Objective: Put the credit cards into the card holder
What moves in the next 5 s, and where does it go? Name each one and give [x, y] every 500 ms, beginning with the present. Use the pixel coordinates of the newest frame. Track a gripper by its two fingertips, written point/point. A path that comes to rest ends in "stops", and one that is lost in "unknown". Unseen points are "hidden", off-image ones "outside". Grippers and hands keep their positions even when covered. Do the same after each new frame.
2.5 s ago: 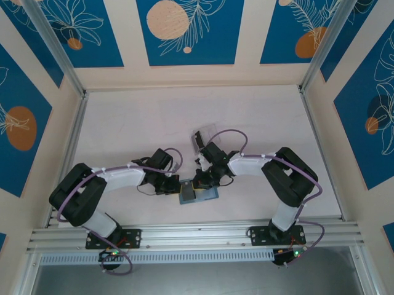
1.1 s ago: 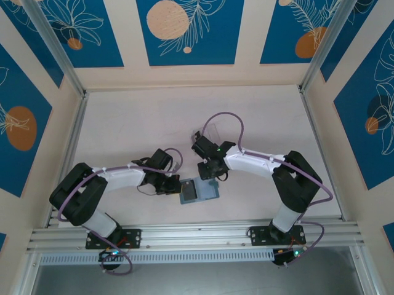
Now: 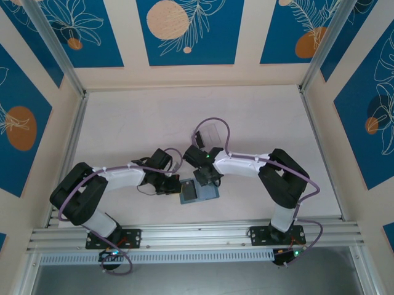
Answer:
robot's left gripper: [181, 192]/[181, 192] [181, 192]/[181, 192] [181, 192]/[181, 192] [181, 192]/[181, 192] [183, 192]/[183, 192] [183, 192]/[183, 192] [186, 191]/[186, 191] [185, 190]/[185, 190] [177, 183]/[178, 182] [181, 160]/[182, 159] [191, 149]/[192, 148]
robot's right gripper: [204, 180]/[211, 176] [202, 181]/[209, 177] [203, 182]/[209, 178] [204, 181]/[208, 179] [205, 182]/[205, 181] [196, 182]/[199, 180] [190, 189]/[197, 188] [185, 189]/[194, 188] [187, 180]/[196, 179] [199, 141]/[208, 141] [197, 139]/[205, 138]

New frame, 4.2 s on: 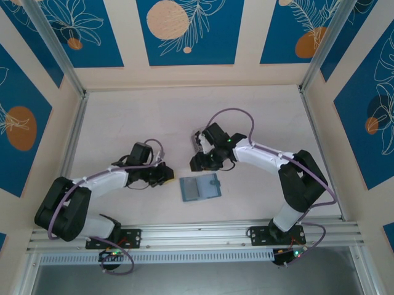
robot's left gripper: [175, 178]/[175, 177] [187, 151]/[188, 150] [192, 151]/[193, 150] stops
robot's right gripper: [193, 169]/[202, 169] [198, 136]/[207, 136] [196, 138]/[204, 137] [196, 139]/[203, 139] [196, 140]/[203, 139] [195, 140]/[202, 138] [192, 141]/[199, 140] [191, 141]/[198, 141] [192, 140]/[198, 141] [194, 138]/[198, 139] [194, 138]/[199, 138]

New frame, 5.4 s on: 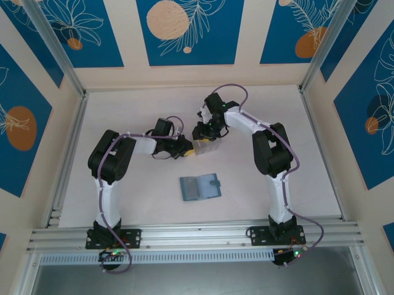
black credit card: [196, 140] [196, 140] [198, 140] [199, 139] [200, 139] [202, 138] [206, 137] [208, 137] stops
robot's left gripper: [194, 150]/[195, 150] [194, 150]/[195, 149] [195, 150]/[195, 149] [194, 149]/[195, 149] [195, 146]/[195, 145] [199, 138]/[200, 137] [205, 140]/[205, 139] [207, 139]/[208, 138] stops
robot's right gripper: [194, 140]/[201, 140] [193, 140]/[198, 140] [195, 139]/[198, 140] [198, 138]/[199, 138] [202, 138]/[202, 138] [205, 137]/[206, 137] [208, 137]/[208, 137] [209, 136]/[211, 136] stops

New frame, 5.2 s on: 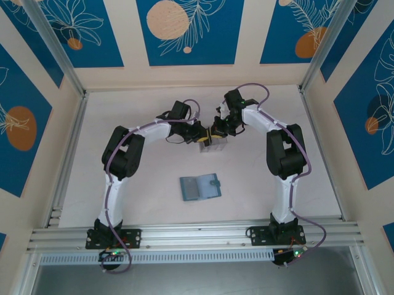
black credit card: [210, 135] [211, 134] [211, 134] [211, 134] [212, 134] [213, 132] [211, 139] [203, 163] [202, 183] stops
robot's left gripper: [208, 139]/[209, 138] [208, 138]/[209, 138] [207, 139]/[208, 139] [204, 136]/[205, 135] [200, 137]/[201, 136] [197, 144]/[198, 143] [194, 146]/[195, 146] [188, 169]/[190, 169] [190, 182]/[192, 181] [187, 185]/[189, 185] [187, 186]/[188, 186]
robot's right gripper: [211, 135]/[212, 136] [213, 133]/[213, 133] [212, 133]/[213, 133] [212, 134]/[213, 134] [215, 133]/[216, 133] [217, 129]/[217, 129] [215, 134]/[215, 134] [205, 164]/[206, 164] [206, 181]/[206, 180] [203, 181]/[204, 181] [202, 182]/[204, 182]

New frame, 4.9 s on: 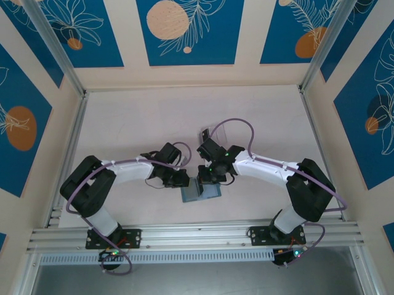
black credit card: [200, 185] [201, 185] [202, 185] [204, 185] [203, 185] [200, 186] [197, 187] [193, 189] stops
robot's right gripper: [203, 182]/[203, 182] [202, 182]/[203, 182] [208, 181]/[208, 181] [208, 184]/[209, 184] [206, 184]/[206, 185] [206, 184]/[206, 185] [203, 186]/[203, 186] [198, 189]/[198, 189] [196, 189]/[197, 190] [195, 188]/[202, 189] [203, 182]/[210, 180]

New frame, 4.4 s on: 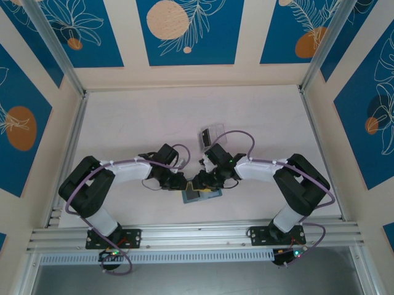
robot's right gripper: [194, 189]/[201, 190] [203, 183]/[210, 182] [205, 180]/[212, 177] [205, 180]/[210, 178] [207, 180]/[208, 179] [199, 179]/[201, 178] [194, 186]/[201, 186] [186, 189]/[195, 189] [180, 186]/[188, 185] [190, 177]/[198, 175] [204, 183]/[211, 181]

